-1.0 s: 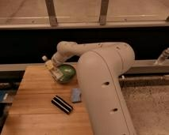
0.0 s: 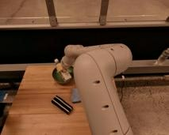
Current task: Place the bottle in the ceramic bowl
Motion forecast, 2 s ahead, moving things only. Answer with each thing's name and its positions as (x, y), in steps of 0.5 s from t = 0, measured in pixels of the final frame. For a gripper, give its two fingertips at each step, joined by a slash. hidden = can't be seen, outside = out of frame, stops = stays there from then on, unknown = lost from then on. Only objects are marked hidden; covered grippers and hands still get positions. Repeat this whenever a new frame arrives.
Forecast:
clear plastic bottle with white cap: (64, 72) (59, 73) (54, 74) (59, 73) (63, 73)
robot's right gripper: (62, 70)/(62, 70) (60, 71)/(61, 71) (48, 75)/(55, 69) (45, 76)/(56, 67) (52, 77)/(63, 69)

